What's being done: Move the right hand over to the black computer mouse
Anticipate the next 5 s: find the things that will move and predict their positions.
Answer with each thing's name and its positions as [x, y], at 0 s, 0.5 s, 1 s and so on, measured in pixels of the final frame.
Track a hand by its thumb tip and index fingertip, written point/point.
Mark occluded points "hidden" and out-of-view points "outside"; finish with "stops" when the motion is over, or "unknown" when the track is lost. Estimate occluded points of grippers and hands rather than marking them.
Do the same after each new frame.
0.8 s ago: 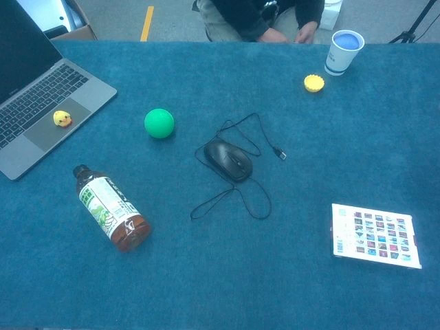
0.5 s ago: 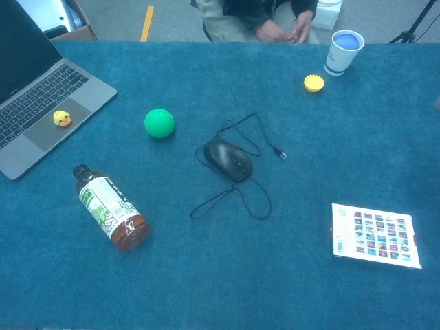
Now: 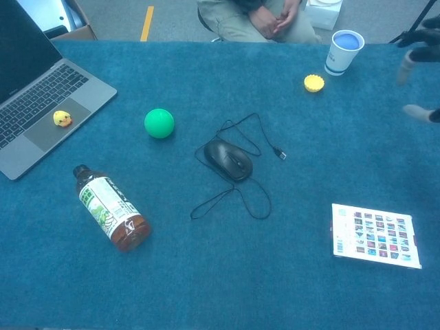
silver robot hand: [404, 109]/[400, 83] [328, 128]/[315, 97] [297, 145]/[277, 113] [283, 148]/[262, 119] [279, 149]/[260, 119] [280, 154]/[261, 123] [266, 161]/[249, 129] [265, 165]/[252, 142] [263, 166]/[254, 152] [261, 165]/[256, 156] [259, 159]/[258, 153]
human hand on the left: [277, 23]/[275, 34] [248, 11]/[245, 19] outside outside [227, 6]/[224, 12] outside outside outside outside outside outside
human hand on the right: [278, 20]/[274, 32] [254, 7]/[249, 16] [247, 0]/[249, 4] [253, 1]/[254, 6] [246, 5]/[246, 12] [234, 14]/[237, 22] [236, 25]/[239, 31] [247, 34]/[250, 40] [258, 40]/[261, 46] [262, 39]/[265, 46] [256, 34]/[260, 41]

